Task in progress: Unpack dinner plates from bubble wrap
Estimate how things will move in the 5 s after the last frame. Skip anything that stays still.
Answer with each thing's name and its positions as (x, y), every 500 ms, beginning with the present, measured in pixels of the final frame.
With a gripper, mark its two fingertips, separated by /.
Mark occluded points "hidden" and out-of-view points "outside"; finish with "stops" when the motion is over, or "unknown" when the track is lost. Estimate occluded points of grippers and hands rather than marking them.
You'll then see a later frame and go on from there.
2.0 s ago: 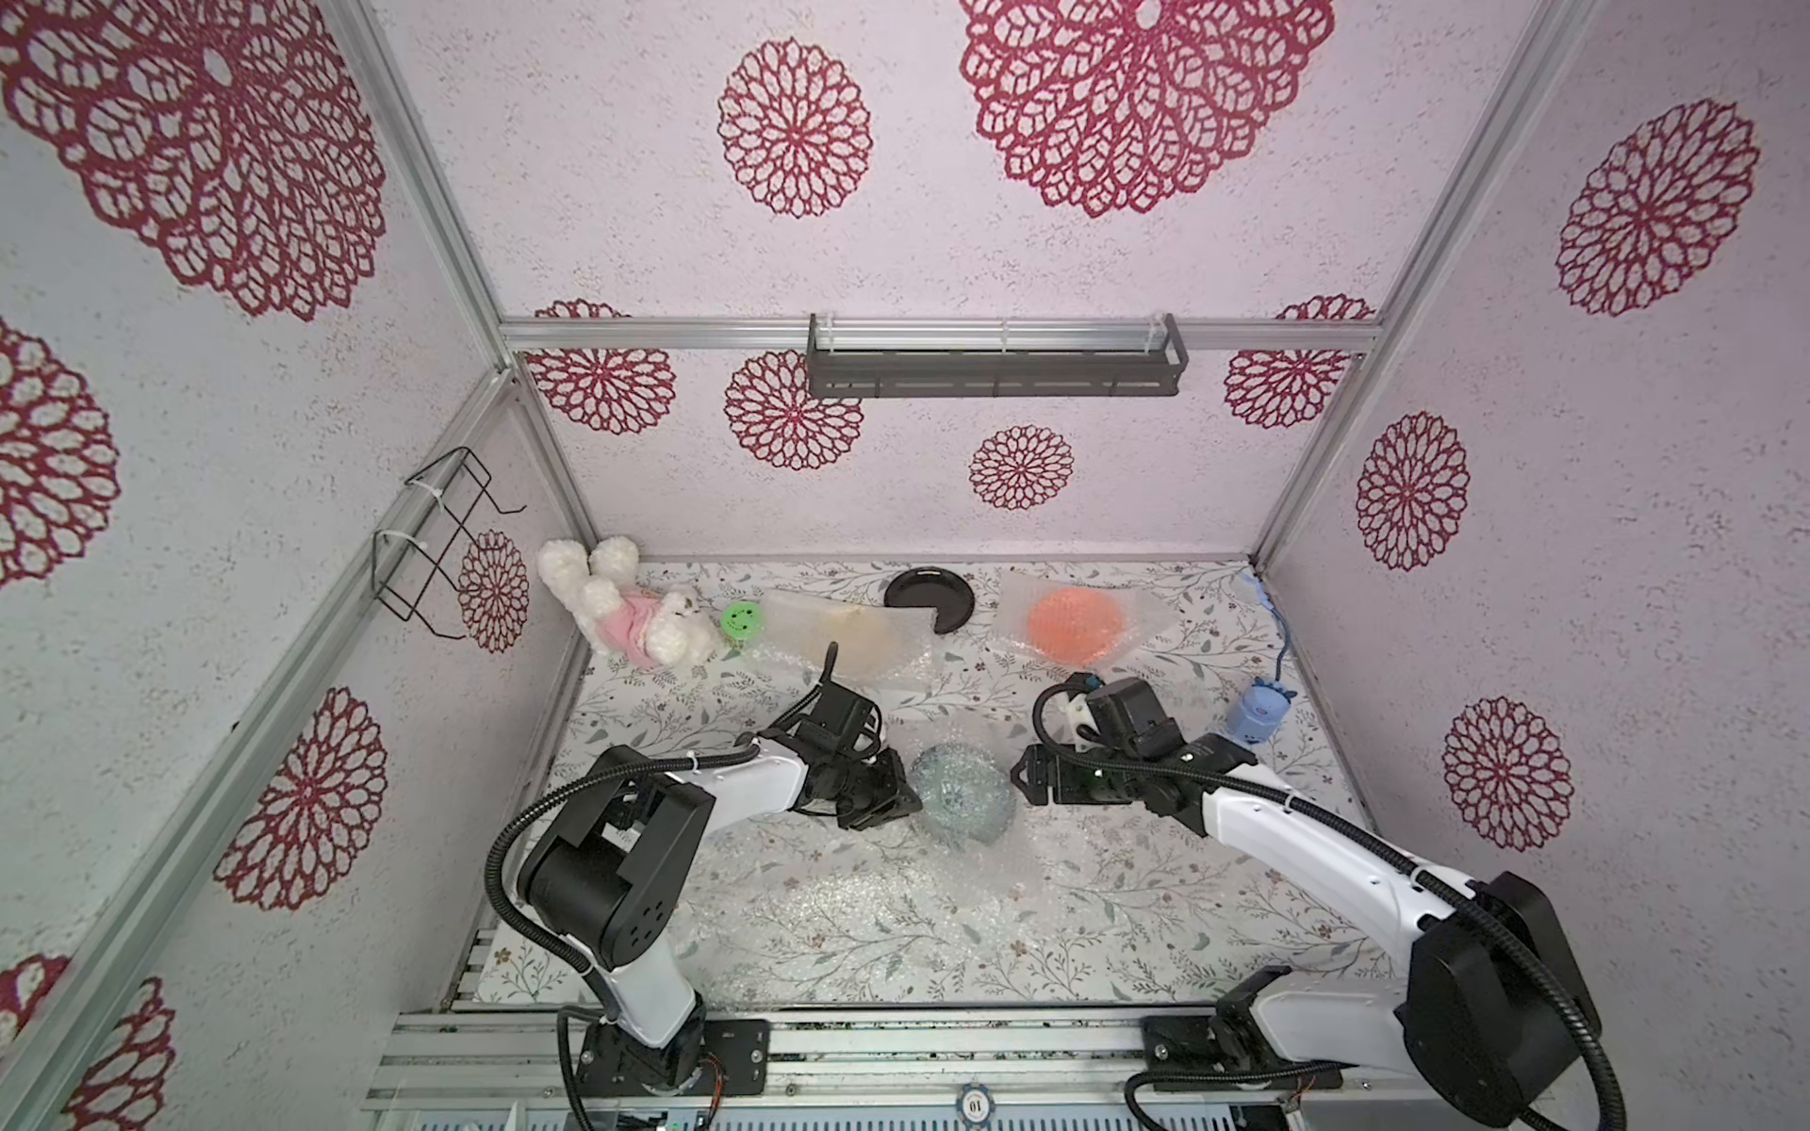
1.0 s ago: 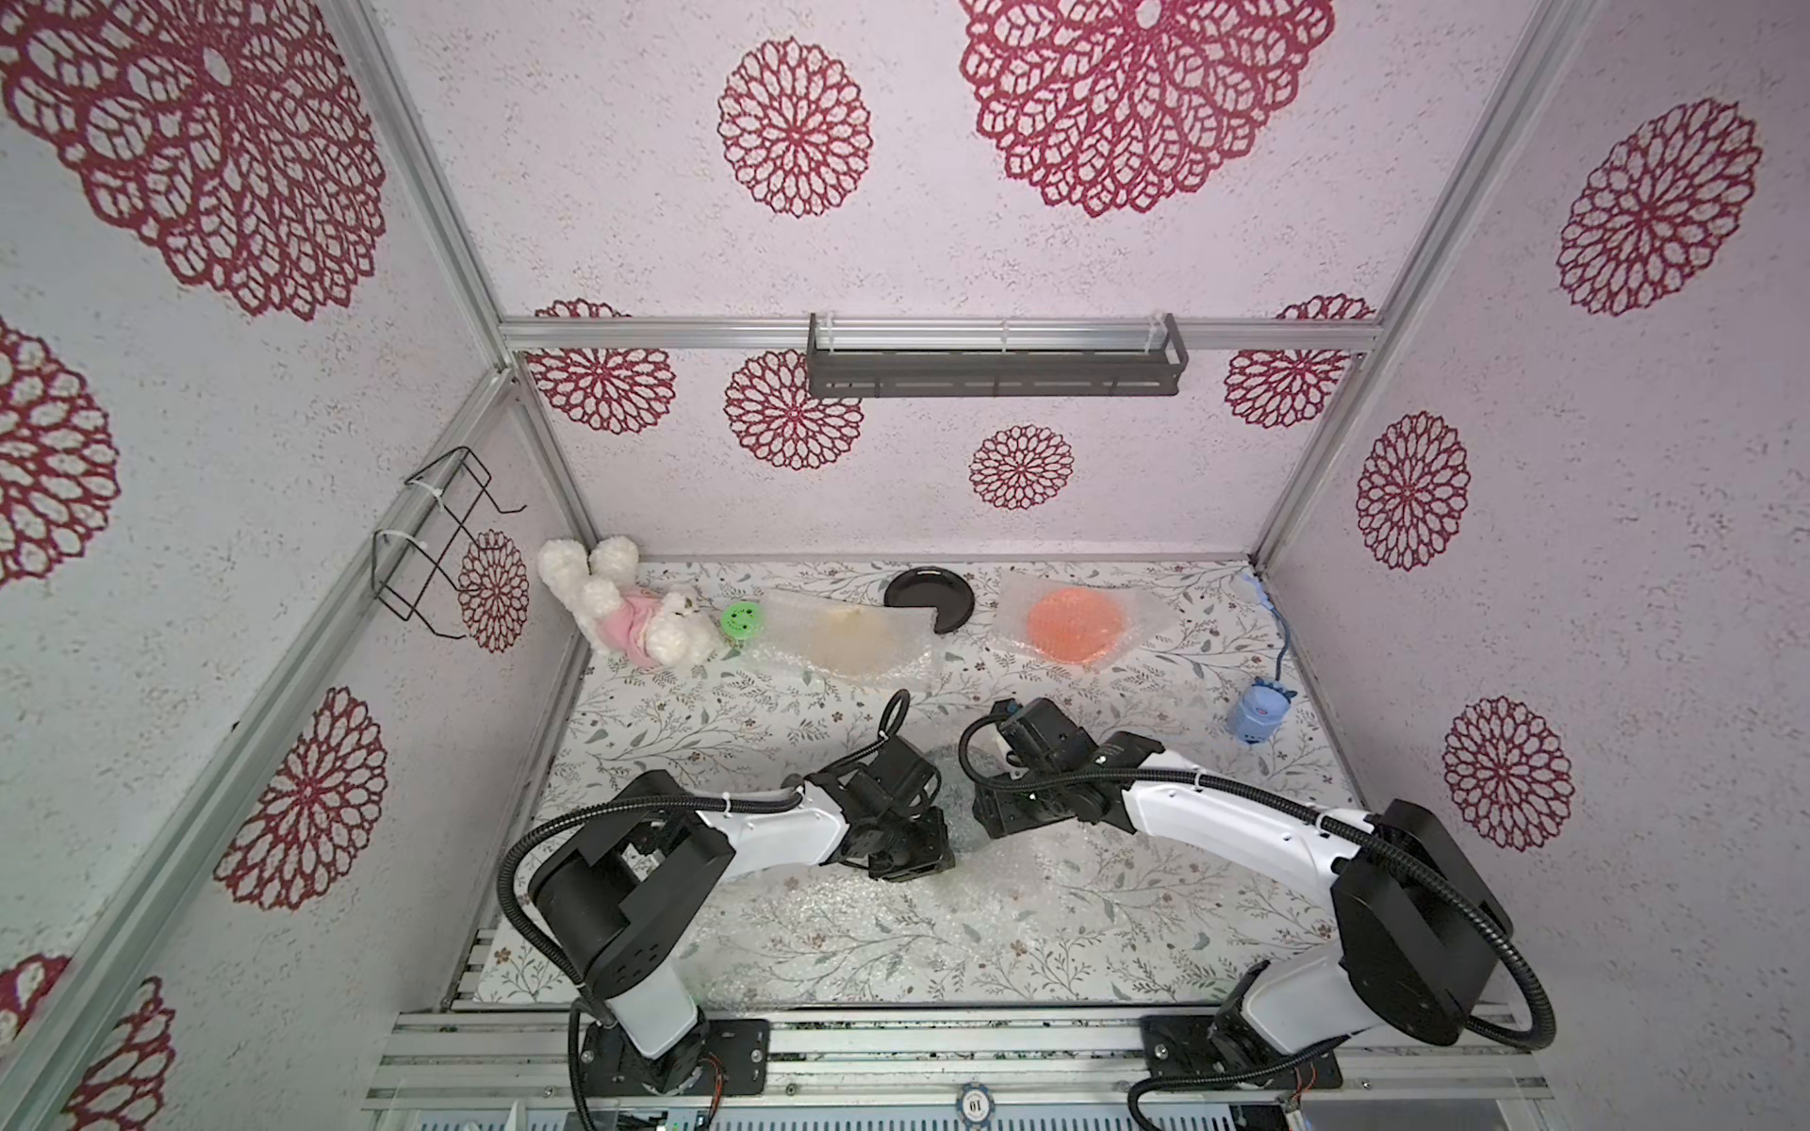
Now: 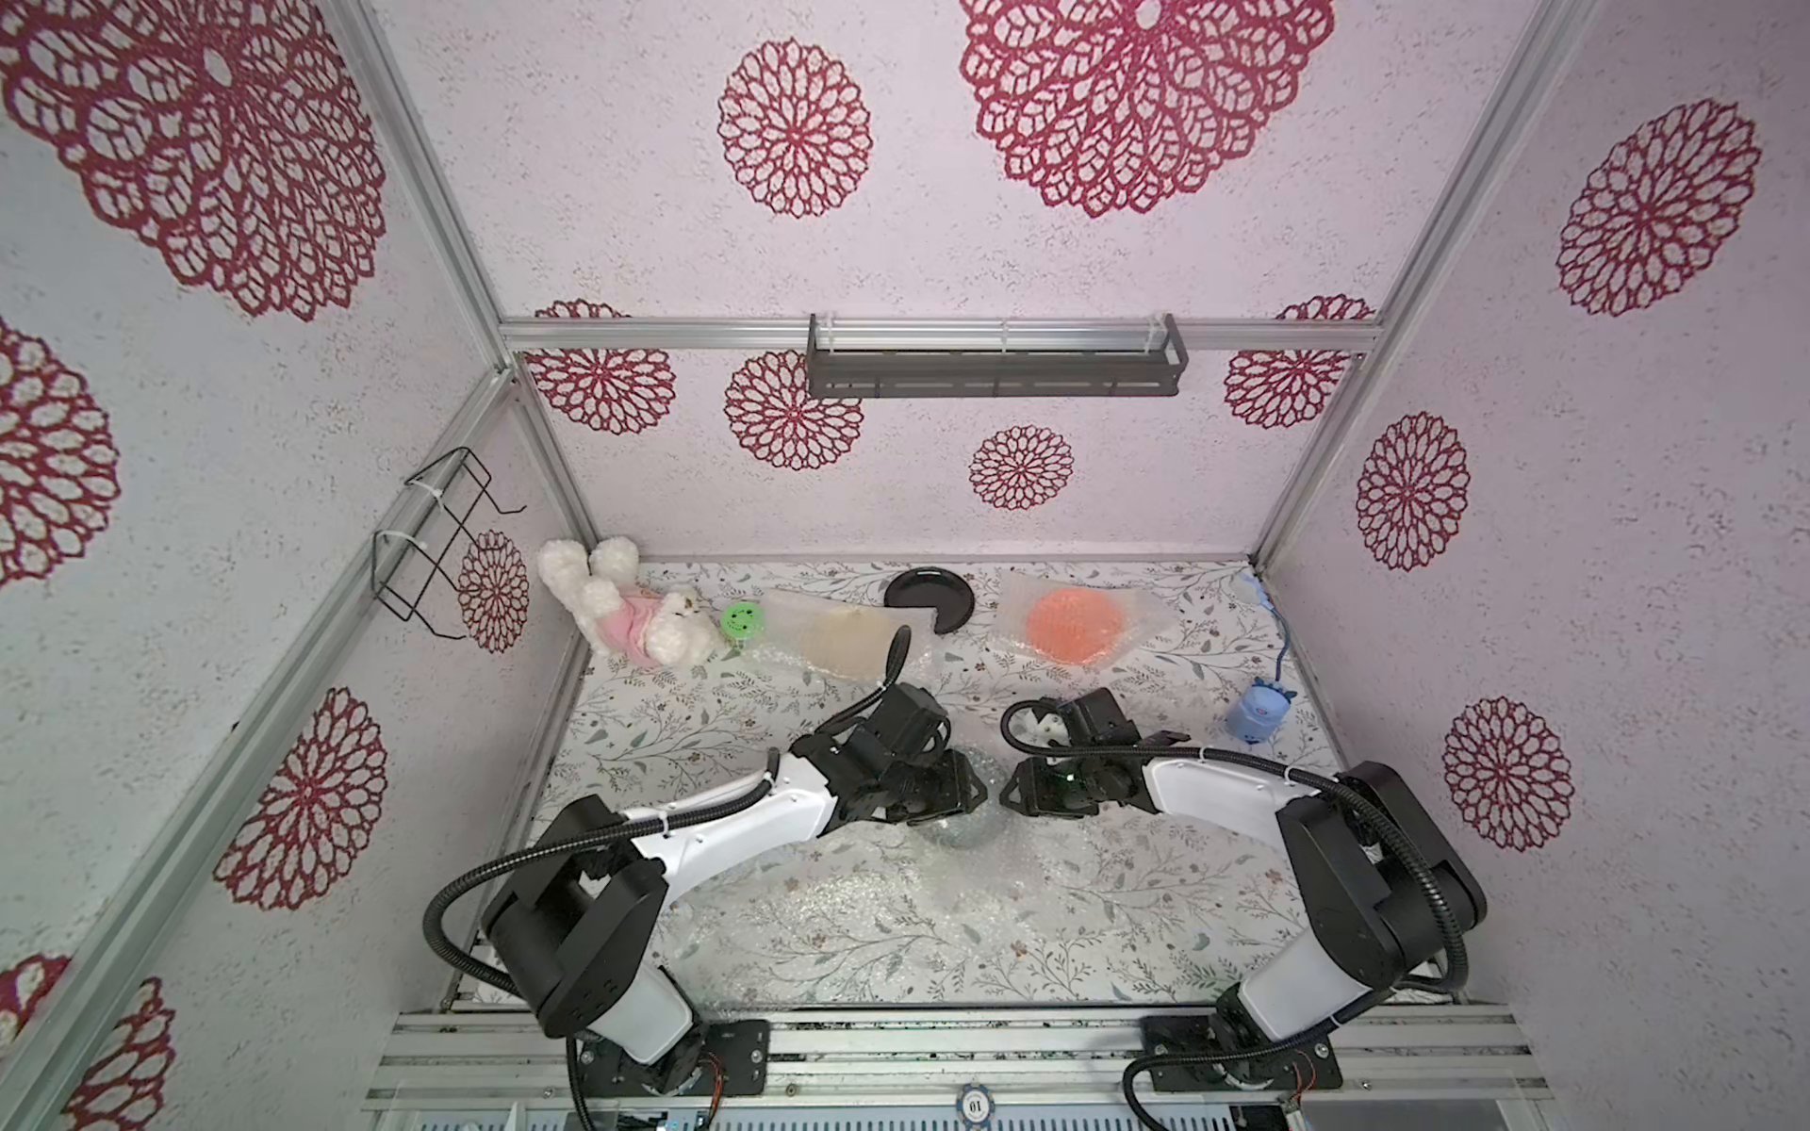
grey-green plate: (961, 800) (959, 803) (956, 800) (958, 804) (958, 805) (952, 802) (946, 795) (939, 786) (973, 763) (998, 763) (1004, 780)
clear bubble wrap sheet: (970, 820) (970, 823) (967, 823) (971, 827) (972, 828) (967, 824) (959, 817) (950, 809) (981, 792) (1004, 778) (1007, 789)
robot's left gripper: (955, 803)/(985, 796) (935, 811)/(959, 805) (933, 808)/(961, 799) (939, 787)/(978, 778) (985, 788)/(1028, 793) (975, 785)/(1017, 796) (975, 792)/(999, 799) (982, 794)/(988, 796) (1009, 744)/(1015, 745) (1015, 702)/(1019, 701) (1007, 736)/(1009, 734)
robot's right gripper: (1001, 799)/(1026, 801) (1008, 802)/(1011, 803) (1005, 784)/(1007, 784) (1005, 781)/(1026, 789) (1077, 724)/(1123, 753) (1077, 737)/(1121, 768) (1072, 761)/(1115, 795) (1075, 764)/(1118, 801) (1074, 751)/(1115, 787) (1075, 741)/(1116, 778) (1086, 743)/(1131, 780)

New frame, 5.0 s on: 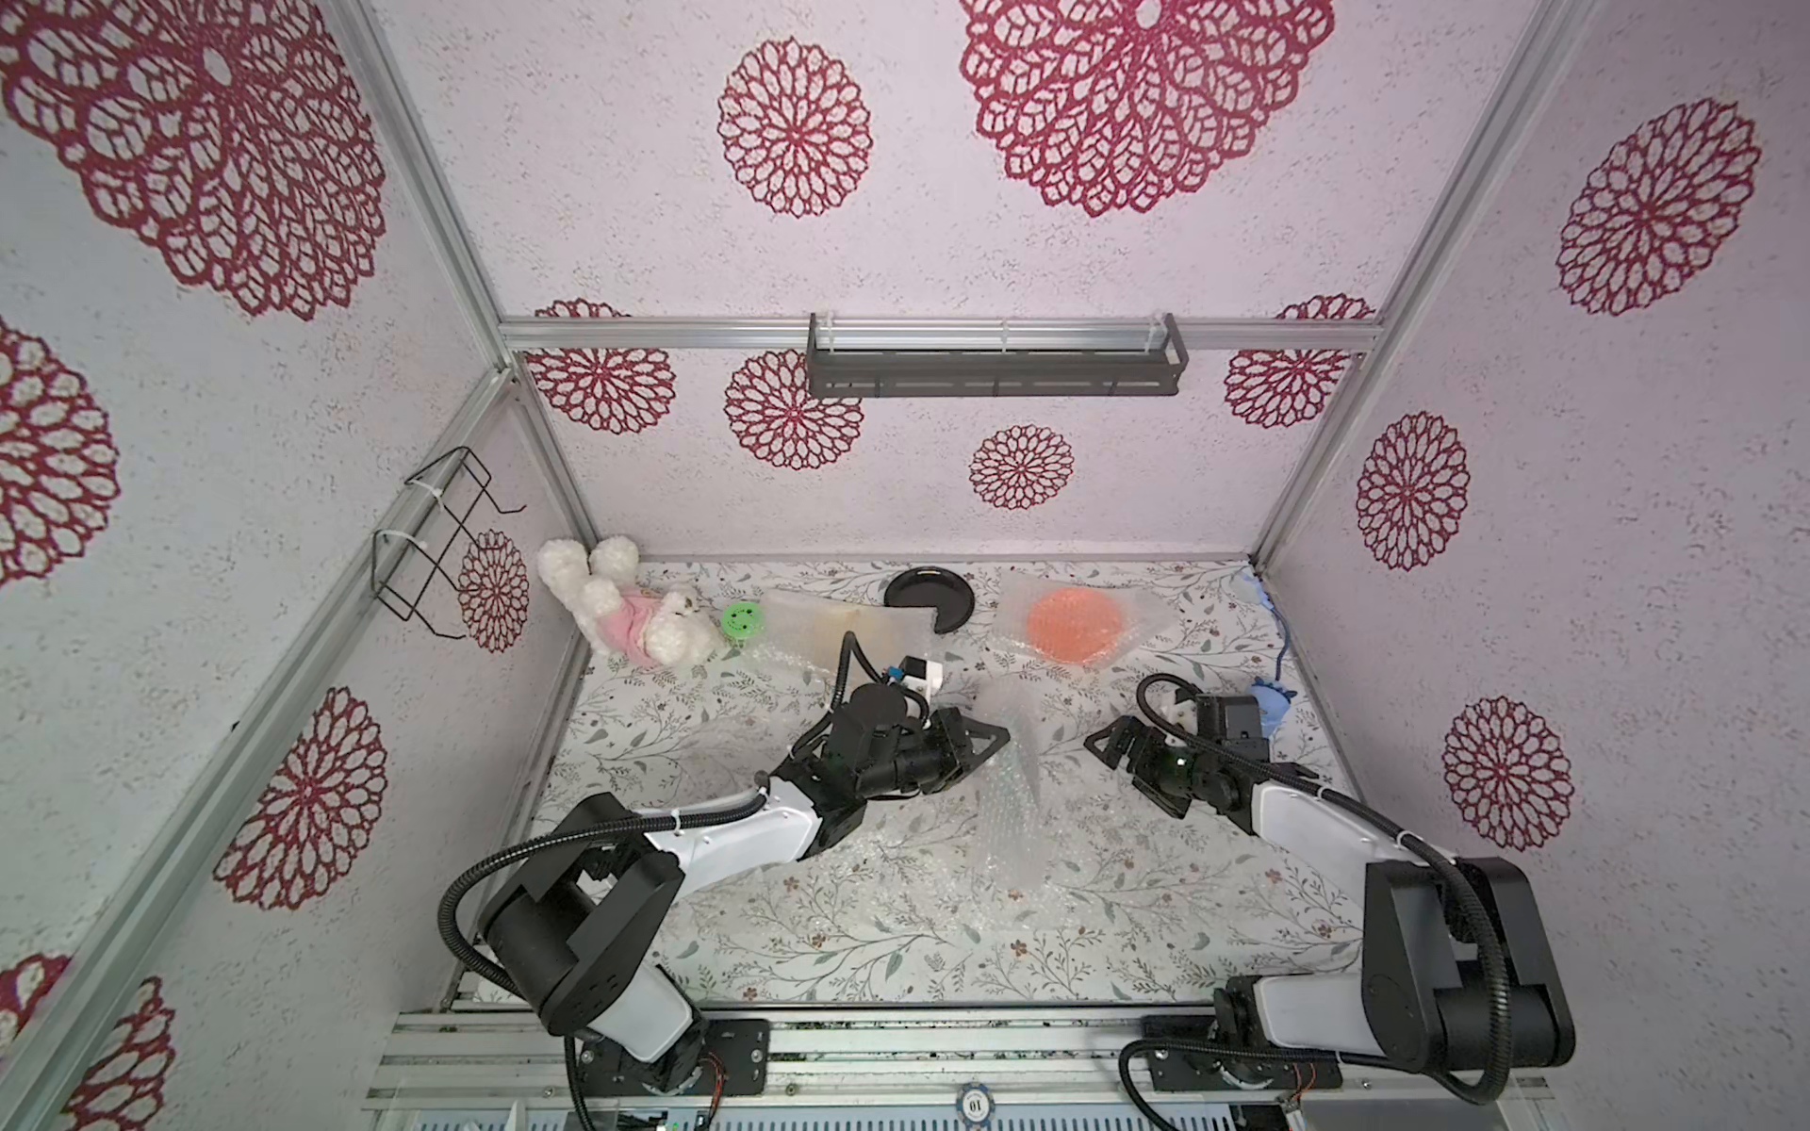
grey-green plate: (1004, 780) (1004, 792) (991, 799) (974, 805) (960, 811) stops
clear bubble wrap sheet: (1007, 789) (1007, 806) (994, 811) (969, 823) (951, 833) stops
robot's left gripper: (1007, 737)/(1009, 735) (1000, 760)/(1002, 758) (969, 788)/(984, 770) (921, 806)/(946, 783) (888, 813)/(922, 793) (917, 836)/(932, 833) (908, 859)/(920, 856) (898, 838)/(925, 829) (864, 821)/(909, 806) (907, 813)/(935, 804) (906, 821)/(931, 812)
robot's right gripper: (1086, 743)/(1131, 780) (1063, 759)/(1115, 787) (1051, 763)/(1103, 788) (1040, 770)/(1094, 791) (1023, 776)/(1078, 792) (1004, 795)/(1038, 801) (1003, 797)/(1005, 797) (1006, 778)/(1008, 779) (998, 789)/(1022, 794) (989, 813)/(1021, 824) (980, 811)/(1011, 825)

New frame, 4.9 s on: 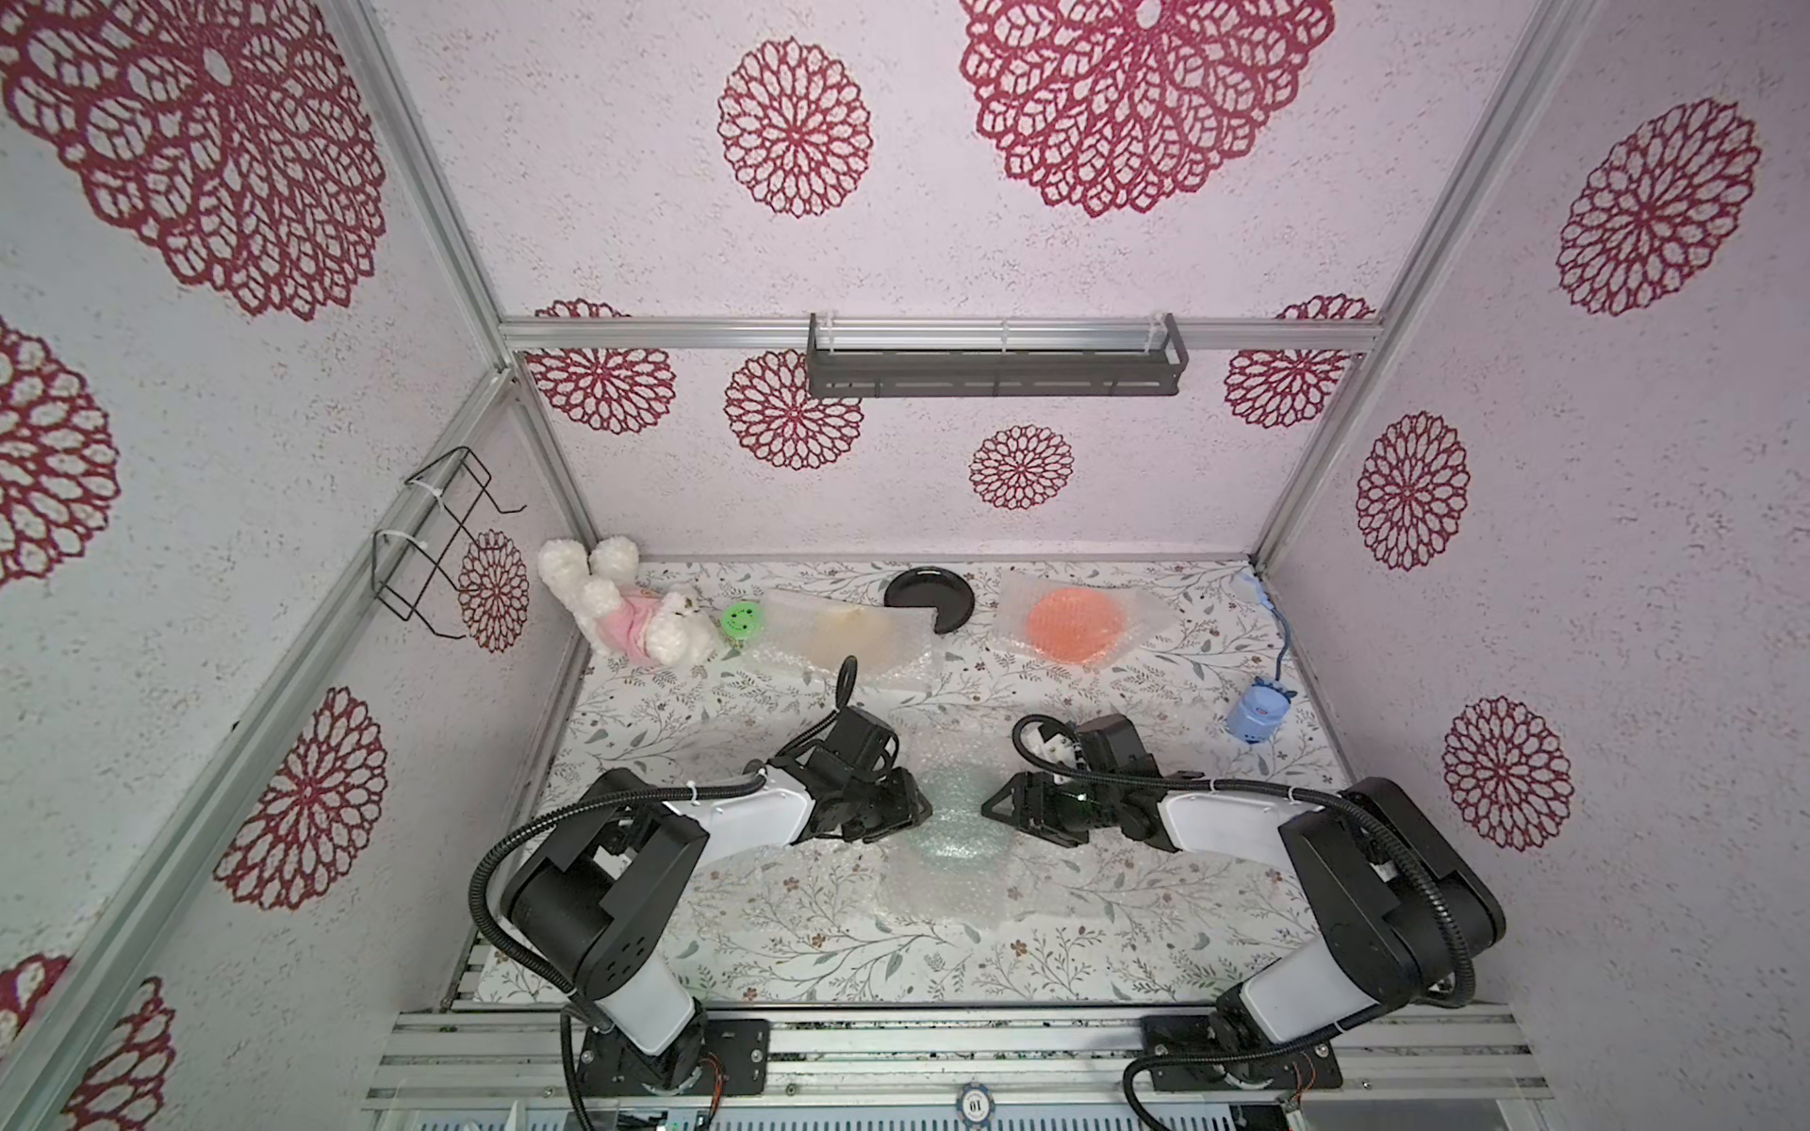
grey-green plate: (959, 811) (961, 801) (963, 791) (966, 774) (974, 727) (1112, 758) (1063, 783) (1049, 795) stops
clear bubble wrap sheet: (953, 834) (956, 825) (959, 816) (963, 800) (971, 758) (1114, 795) (1083, 809) (1060, 814) stops
robot's left gripper: (907, 821)/(932, 812) (907, 820)/(929, 812) (909, 812)/(932, 804) (901, 812)/(925, 800) (854, 818)/(895, 795) (826, 840)/(875, 816) (823, 841)/(872, 817) (829, 834)/(878, 811) (964, 795)/(1024, 809) (1005, 820)/(1054, 845) (957, 807)/(1005, 822)
robot's right gripper: (981, 813)/(1013, 826) (978, 810)/(1009, 824) (981, 805)/(1001, 814) (961, 785)/(964, 786) (956, 744)/(960, 745) (1086, 761)/(1094, 760) (1035, 790)/(1056, 787) (939, 780)/(992, 775) (1104, 796)/(1135, 814) (1089, 822)/(1099, 829) (1101, 813)/(1111, 819)

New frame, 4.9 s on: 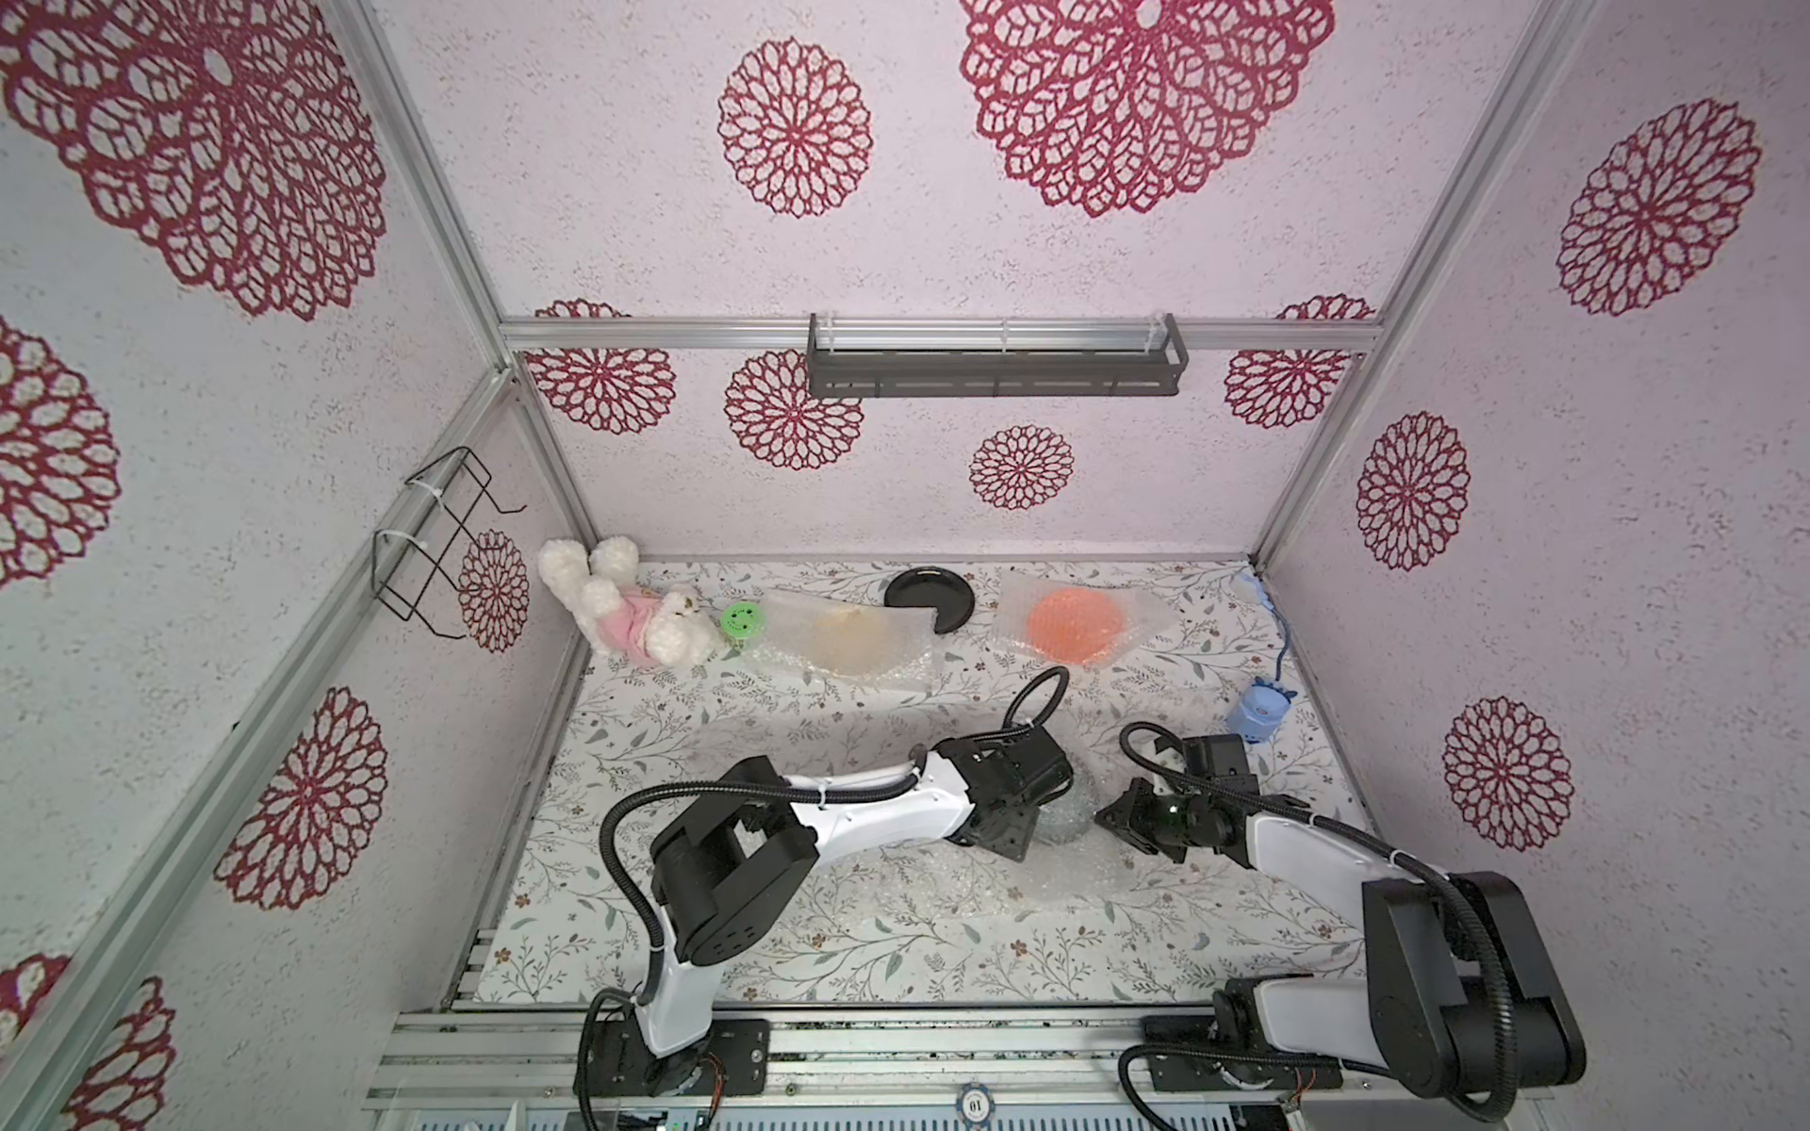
robot's left gripper: (966, 814)/(1014, 833) (964, 792)/(1017, 802) (972, 806)/(1008, 814) (980, 806)/(989, 808) (976, 815)/(982, 816) (992, 810)/(997, 810) (987, 809)/(997, 809) (966, 832)/(1002, 836) (962, 834)/(984, 838) (968, 832)/(971, 832) (950, 831)/(990, 834)
robot's right gripper: (1096, 818)/(1102, 822) (1072, 792)/(1102, 800) (1036, 830)/(1065, 834) (1033, 835)/(1041, 836) (1032, 839)/(1035, 839) (1014, 820)/(1045, 818) (1025, 859)/(1031, 858) (1015, 855)/(1018, 855) stops

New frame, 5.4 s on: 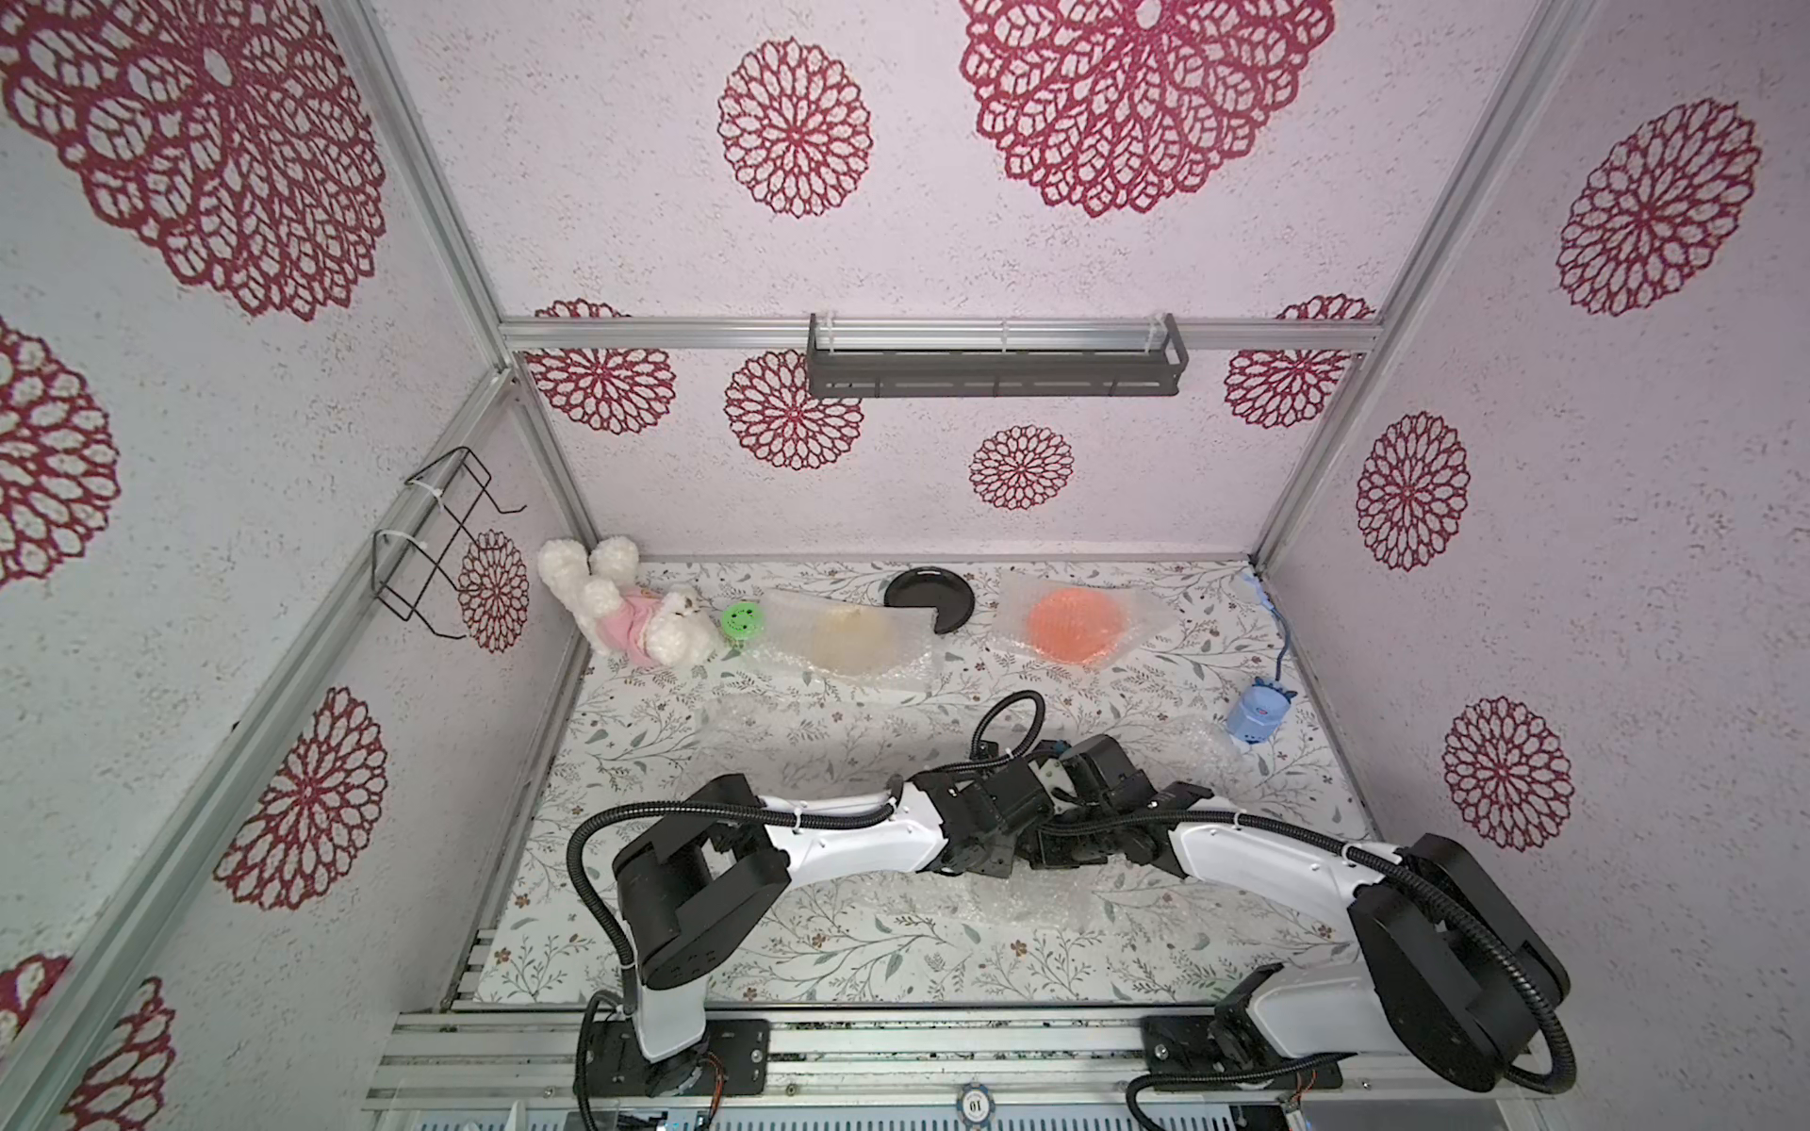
clear bubble wrap sheet: (1029, 834) (1029, 834) (1025, 834) (1013, 834) (1007, 834) (1004, 838) (1004, 844) (1004, 845) (1001, 842) (976, 826) (960, 814)
robot's left gripper: (963, 840)/(997, 847) (962, 830)/(979, 833) (971, 829)/(973, 829) (950, 815)/(952, 815) (929, 809)/(931, 808) (928, 818)/(929, 817) (928, 821)/(930, 821) (929, 824)/(930, 823) (928, 822)/(930, 822) (920, 774)/(922, 773) (851, 808)/(852, 807)
robot's right gripper: (1013, 852)/(1015, 852) (1013, 852)/(1015, 852) (1013, 852)/(1015, 851) (1021, 845)/(1023, 846) (1035, 841)/(1037, 841) (1021, 809)/(1056, 809) (964, 824)/(1009, 813) (966, 815)/(986, 809) (970, 806)/(973, 805) (997, 775)/(1000, 775) (998, 784)/(1000, 784)

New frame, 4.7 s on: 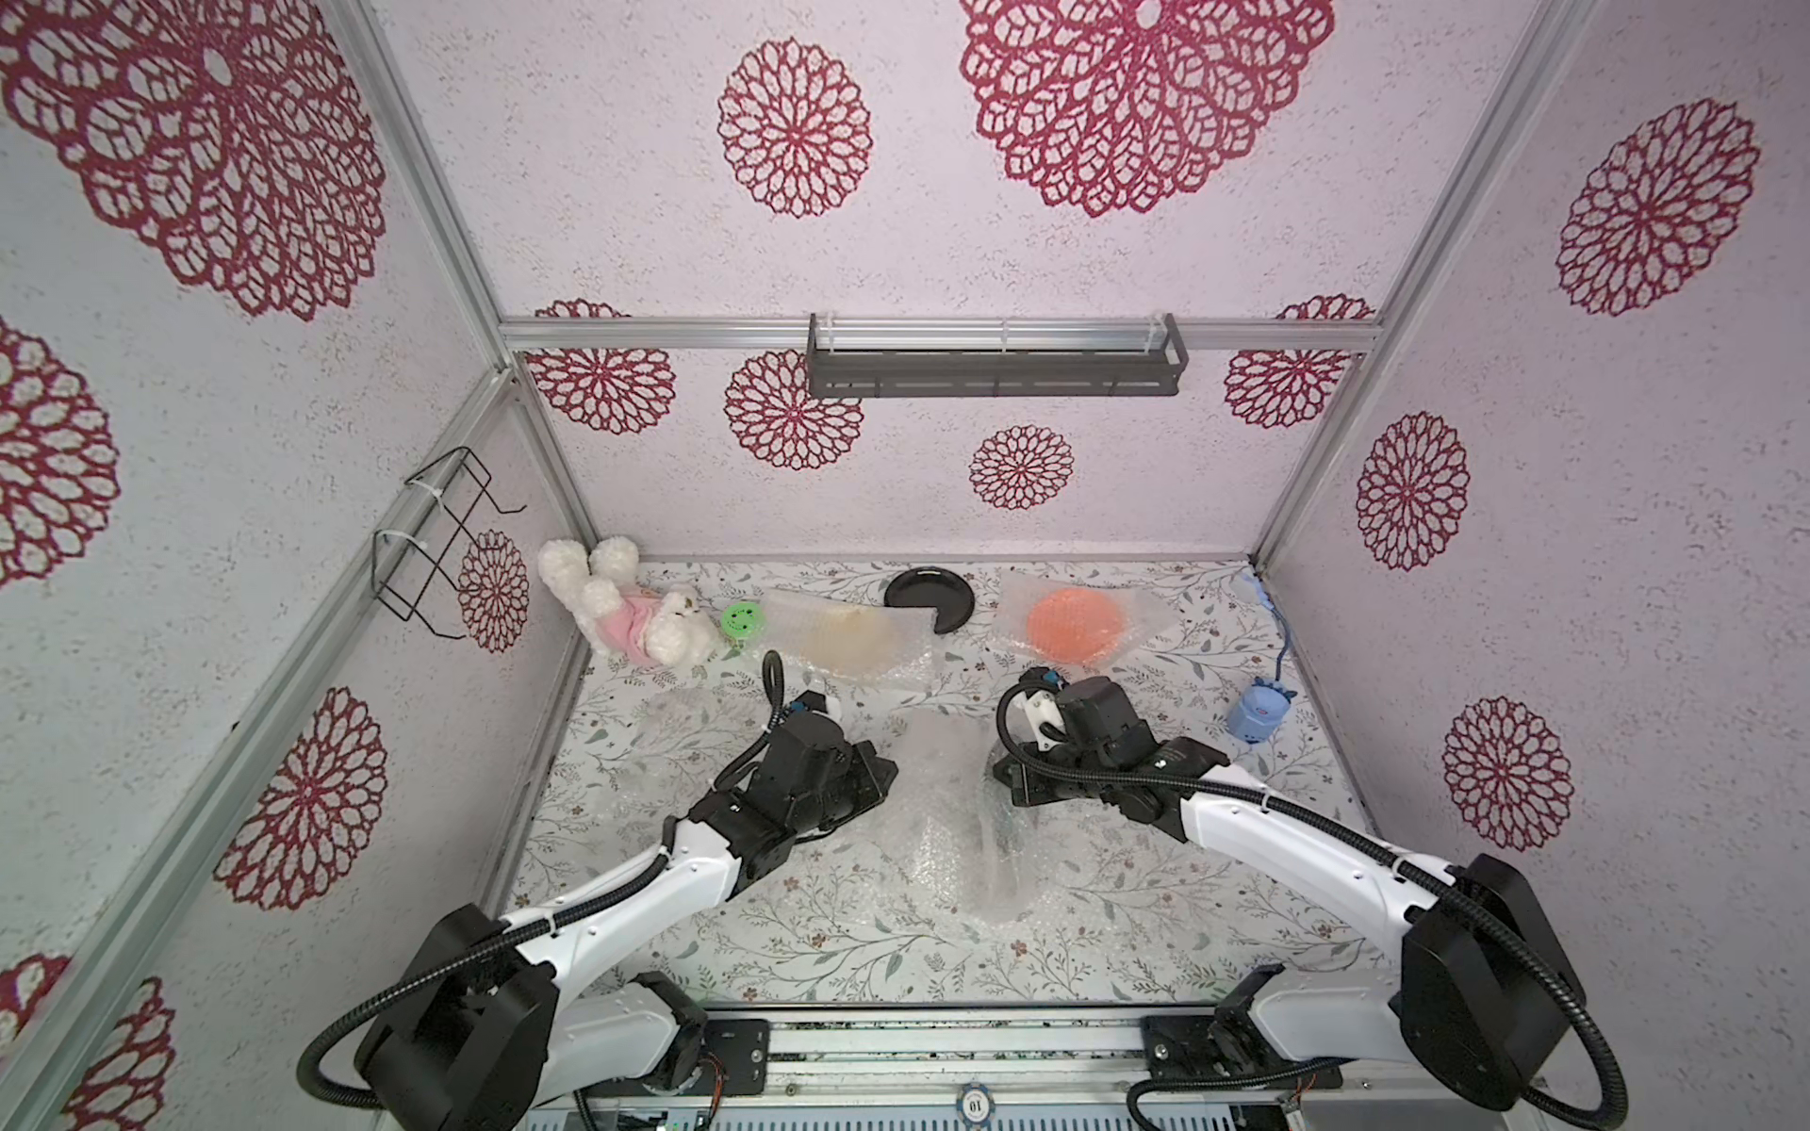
robot's left gripper: (893, 768)/(894, 767) (849, 815)/(850, 814) (832, 809)/(834, 808) (821, 806)/(822, 805) (788, 786)/(826, 760) (922, 800)/(973, 778) (953, 799)/(1002, 774) (947, 798)/(1000, 774) (965, 791)/(1002, 763) (985, 771)/(994, 761) (986, 751)/(989, 749)
robot's right gripper: (995, 772)/(998, 772) (1011, 786)/(1013, 786) (1061, 791)/(1063, 791) (1062, 826)/(1082, 835) (1086, 786)/(1135, 807) (1029, 785)/(1076, 803) (1016, 785)/(1059, 805) (1015, 783)/(1056, 803) (1013, 781)/(1053, 800) (1017, 782)/(1059, 803) (1027, 774)/(1072, 800)

